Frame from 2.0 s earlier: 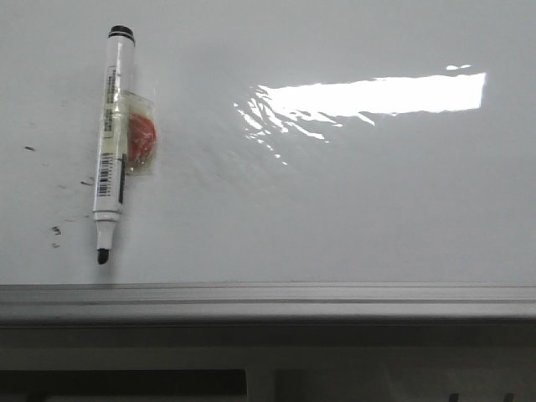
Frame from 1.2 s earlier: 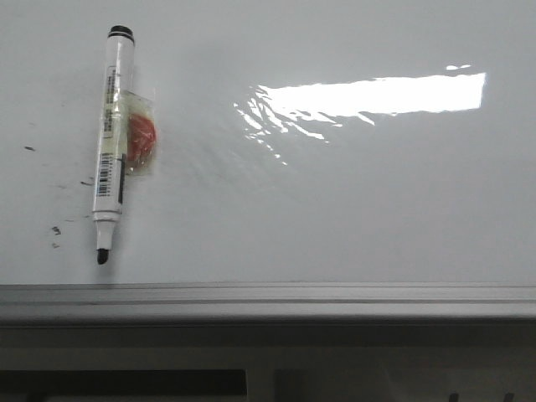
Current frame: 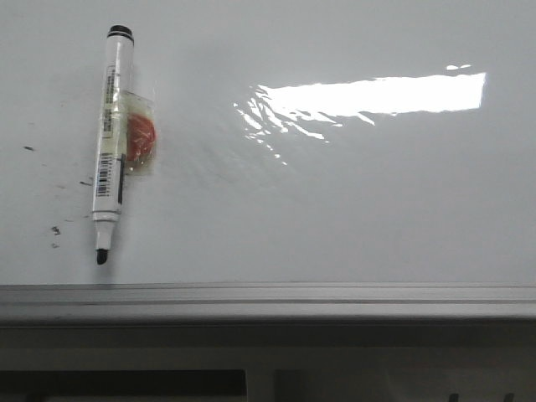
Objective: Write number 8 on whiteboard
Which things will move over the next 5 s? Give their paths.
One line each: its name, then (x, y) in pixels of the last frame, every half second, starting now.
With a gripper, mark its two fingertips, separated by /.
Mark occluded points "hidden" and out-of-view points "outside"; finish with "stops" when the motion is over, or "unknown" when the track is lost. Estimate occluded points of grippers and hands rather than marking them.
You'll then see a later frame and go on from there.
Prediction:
white marker with taped red magnet: (114, 143) (114, 143) (114, 143) (114, 143) (114, 143) (114, 143) (125, 142) (136, 142) (157, 175) (186, 176) (190, 170)
left gripper: outside outside outside outside outside (71, 157)/(55, 151) (104, 172)/(88, 165) (137, 187)/(122, 179) (151, 232)/(134, 213) (167, 240)/(151, 205) (132, 199)/(114, 158)

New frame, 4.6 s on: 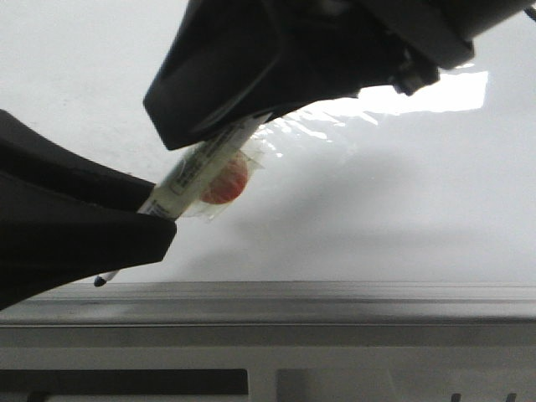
white marker with taped red magnet: (192, 176) (189, 168) (194, 130) (235, 9) (279, 29) (243, 48) (207, 68) (179, 85) (156, 90) (127, 84) (94, 102)
left gripper: (170, 241)/(154, 203) (123, 189)/(103, 147) (85, 147)/(63, 102) outside outside outside outside (129, 165)/(99, 117) (158, 175)/(129, 139) (133, 145)/(111, 131) (109, 149)/(83, 147)
right gripper: (157, 126)/(199, 132) (164, 119)/(202, 125) (168, 114)/(204, 120) outside outside outside outside (166, 28)/(212, 36) (134, 41)/(203, 49) (100, 48)/(207, 62) (105, 54)/(210, 66)

